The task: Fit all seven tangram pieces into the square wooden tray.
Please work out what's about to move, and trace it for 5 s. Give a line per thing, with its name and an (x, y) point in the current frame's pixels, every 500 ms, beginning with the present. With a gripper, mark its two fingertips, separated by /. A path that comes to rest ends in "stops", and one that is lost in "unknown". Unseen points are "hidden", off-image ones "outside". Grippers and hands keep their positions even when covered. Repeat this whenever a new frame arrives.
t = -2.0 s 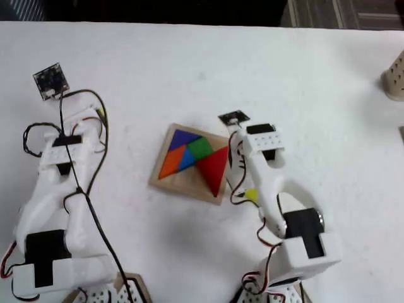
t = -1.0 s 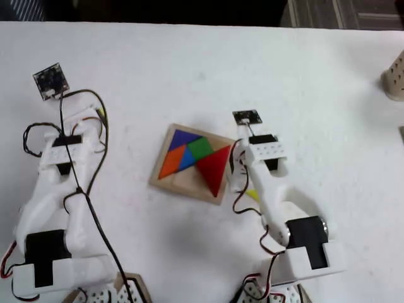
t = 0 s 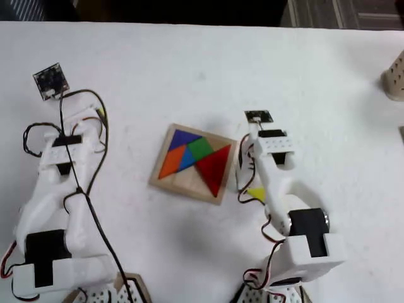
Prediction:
large yellow triangle piece: (266, 196) (270, 196) (271, 197) (272, 197) (272, 197) (272, 193) (274, 191) (258, 186) (214, 171) (194, 168) (190, 166)
right gripper: (257, 189)/(276, 186) (261, 190)/(279, 187) (257, 187)/(276, 183) (253, 185)/(272, 179) (253, 188)/(273, 181) (258, 192)/(278, 185) (268, 192)/(283, 186) (250, 184)/(264, 179) (205, 172)/(217, 164) (184, 168)/(196, 159) (189, 163)/(203, 154)

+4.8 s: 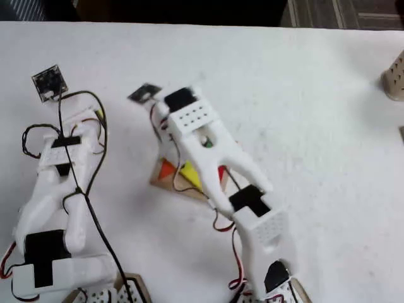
left gripper: (97, 132)/(85, 138) (97, 132)/(85, 138) (100, 133)/(87, 140) (108, 136)/(95, 141) (134, 157)/(122, 158) (157, 159)/(145, 157) (161, 146)/(150, 143) (169, 149)/(158, 145) (176, 152)/(166, 148) (182, 159)/(172, 154) (191, 171)/(181, 166)
right gripper: (182, 162)/(195, 153) (200, 164)/(215, 155) (208, 163)/(223, 156) (208, 165)/(223, 158) (208, 165)/(223, 158) (237, 158)/(254, 155) (249, 156)/(266, 153) (268, 154)/(284, 153) (283, 157)/(299, 158) (289, 165)/(306, 167) (288, 167)/(304, 169)

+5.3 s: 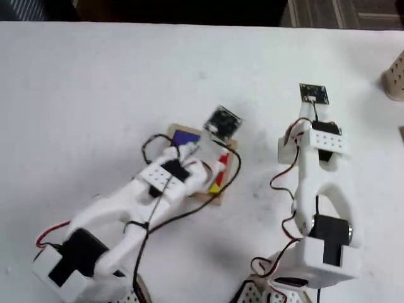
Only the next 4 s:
left gripper: (196, 179)/(186, 172) (196, 181)/(187, 175) (191, 182)/(182, 175) (140, 175)/(128, 172) (109, 206)/(97, 205) (107, 216)/(95, 215) (108, 221)/(96, 220) stops
right gripper: (287, 168)/(304, 170) (287, 168)/(303, 170) (287, 168)/(304, 170) (284, 166)/(300, 168) (267, 180)/(285, 178) (261, 199)/(278, 197) (256, 214)/(272, 211) stops

